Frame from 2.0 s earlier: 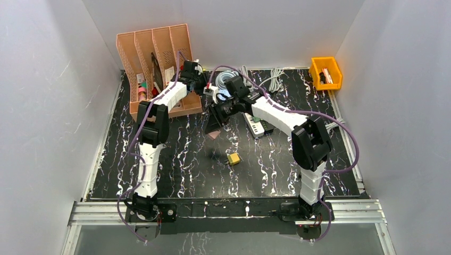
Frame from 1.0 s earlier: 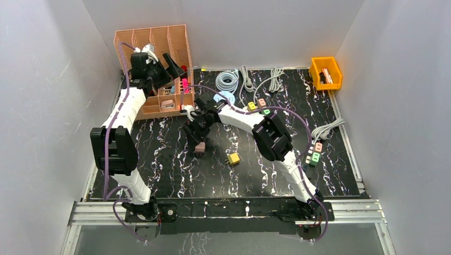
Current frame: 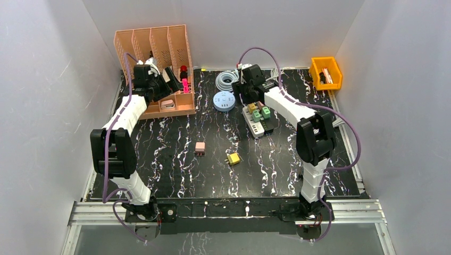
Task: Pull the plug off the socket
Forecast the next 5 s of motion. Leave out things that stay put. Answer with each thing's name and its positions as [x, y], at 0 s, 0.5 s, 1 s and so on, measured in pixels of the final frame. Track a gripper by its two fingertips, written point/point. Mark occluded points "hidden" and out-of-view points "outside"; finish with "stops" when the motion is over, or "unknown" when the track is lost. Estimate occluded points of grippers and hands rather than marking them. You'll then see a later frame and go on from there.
yellow plug adapter: [252, 106] [252, 106] hidden hidden hidden hidden hidden [246, 79] [245, 119] [242, 164] [240, 167]
green plug adapter: [256, 116] [256, 116] [256, 116] [254, 116] [249, 112] [247, 109] [246, 108] [241, 109] [233, 98] [223, 96] [222, 99]
white power strip: [253, 122] [253, 122] [253, 122] [251, 122] [244, 117] [241, 113] [240, 113] [233, 111] [225, 99] [215, 97] [214, 99]
robot's left gripper: [167, 94]/[183, 86] [167, 94]/[183, 86] [168, 95]/[183, 87] [171, 94]/[186, 87] [205, 103]/[219, 99] [226, 109]/[239, 105] [236, 112]/[240, 110] [229, 111]/[234, 109] [212, 97]/[216, 95] stops
robot's right gripper: [238, 102]/[252, 98] [245, 106]/[254, 103] [248, 110]/[255, 108] [248, 111]/[252, 109] [242, 104]/[246, 103] [240, 100]/[244, 99] [240, 97]/[245, 96] [244, 78]/[248, 77] [240, 147]/[243, 146] [238, 166]/[242, 166] [237, 169]/[241, 169]

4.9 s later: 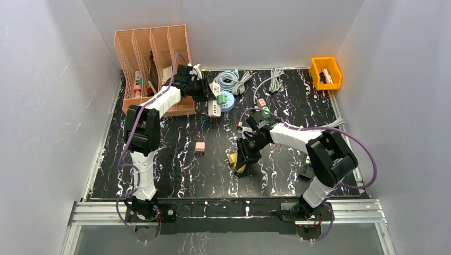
yellow plug adapter: [233, 159] [232, 158] [226, 152] stops
yellow plug adapter: [240, 167] [240, 164] [237, 156] [237, 152] stops
robot's right gripper: [237, 168]/[241, 168] [237, 166]/[241, 166] [234, 155]/[237, 156] [233, 153]/[238, 153] [232, 149]/[245, 147] [236, 147]/[239, 147] [225, 113]/[239, 111] [219, 98]/[231, 99] [223, 100]/[226, 100] [223, 98]/[227, 98] [226, 95]/[229, 95]

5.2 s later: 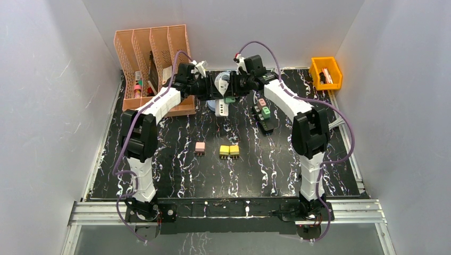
green plug adapter: [230, 99] [231, 94] [225, 104] [214, 132] [221, 134] [224, 135] [225, 135] [225, 135] [225, 135] [215, 129] [202, 122]
white power strip: [222, 98] [216, 97] [207, 97] [204, 94] stops
robot's left gripper: [216, 98]/[220, 97] [208, 96]/[212, 94] [208, 90]/[212, 90] [199, 83]/[213, 85] [179, 66]/[196, 64] [175, 67]/[192, 63] [176, 72]/[193, 68] [175, 74]/[192, 70] stops
robot's right gripper: [226, 95]/[230, 95] [223, 85]/[227, 85] [225, 100]/[228, 100] [213, 129]/[216, 127] [207, 133]/[211, 131] [212, 131]/[224, 124] [216, 126]/[229, 120] [216, 131]/[227, 126] [220, 139]/[230, 133] [220, 140]/[230, 134] [226, 139]/[227, 138]

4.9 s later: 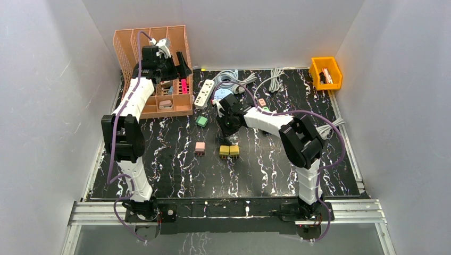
green plug adapter: [202, 122] [202, 122] [202, 122] [201, 119] [211, 124] [219, 129] [223, 131] stops
robot's right gripper: [225, 136]/[226, 135] [211, 129]/[224, 120] [198, 120]/[208, 111] [203, 124]/[209, 117] [215, 129]/[218, 122] [225, 132]/[223, 125] [229, 135]/[226, 128] [225, 130]/[223, 113] [218, 119]/[228, 108] [219, 130]/[226, 120] [222, 137]/[228, 128]

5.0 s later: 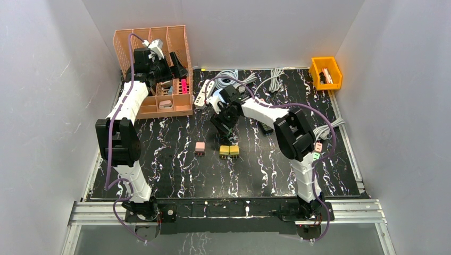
green plug adapter: [225, 131] hidden hidden hidden hidden [211, 125] stops
robot's right gripper: [220, 135]/[227, 125] [222, 136]/[227, 129] [208, 127]/[211, 119] [206, 130]/[208, 122] [209, 129]/[211, 121] [208, 111]/[215, 97] [219, 105]/[222, 103] [215, 70]/[235, 63] [260, 75]/[279, 73] [253, 102]/[268, 100] [259, 108]/[263, 107]

